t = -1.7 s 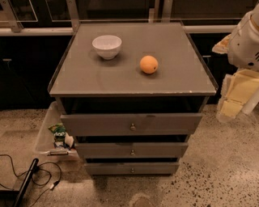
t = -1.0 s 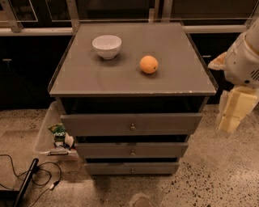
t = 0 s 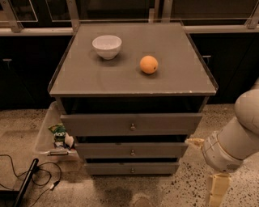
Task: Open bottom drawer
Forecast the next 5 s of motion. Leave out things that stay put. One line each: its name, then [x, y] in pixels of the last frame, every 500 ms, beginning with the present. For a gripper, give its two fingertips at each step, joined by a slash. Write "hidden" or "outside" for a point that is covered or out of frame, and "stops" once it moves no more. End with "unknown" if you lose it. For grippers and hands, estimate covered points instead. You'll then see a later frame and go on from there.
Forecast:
robot gripper with tan fingers: [185, 141]/[211, 205] [182, 147]/[206, 205] [178, 154]/[199, 205] [174, 160]/[194, 205] [171, 163]/[191, 205] [167, 165]/[184, 205] [166, 166]/[180, 204] [167, 164]/[178, 201] [171, 159]/[178, 196] [170, 159]/[174, 194] [169, 158]/[171, 192]

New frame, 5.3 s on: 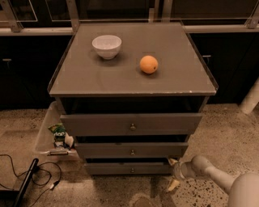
gray wooden drawer with brass knob: [131, 154] [131, 154] [131, 154] [131, 154] [131, 154] [131, 156] [131, 158] [131, 158] [131, 158] [131, 160] [131, 165]
robot gripper with tan fingers: [168, 158]/[168, 191] [165, 158]/[164, 189] [162, 158]/[161, 188] [159, 158]/[158, 186] [158, 158]/[156, 182] [156, 160]/[154, 175] [154, 164]/[154, 175] [154, 164]/[154, 175] [154, 163]/[155, 177] [155, 165]/[155, 180] [157, 171]/[157, 184]

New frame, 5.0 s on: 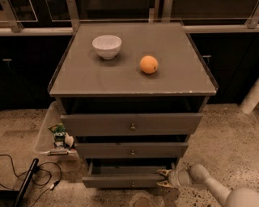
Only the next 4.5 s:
gray wooden drawer with brass knob: [131, 165] [131, 171] [131, 172] [131, 172] [131, 172] [131, 175] [131, 178] [131, 181] stops
robot gripper with tan fingers: [157, 171]/[157, 184] [158, 178]/[158, 190] [158, 178]/[158, 190] [159, 177]/[160, 194] [162, 173]/[165, 205] [162, 181]/[165, 201] [163, 189]/[164, 196] [163, 192]/[164, 200] [163, 192]/[164, 205] [165, 181]/[168, 205]

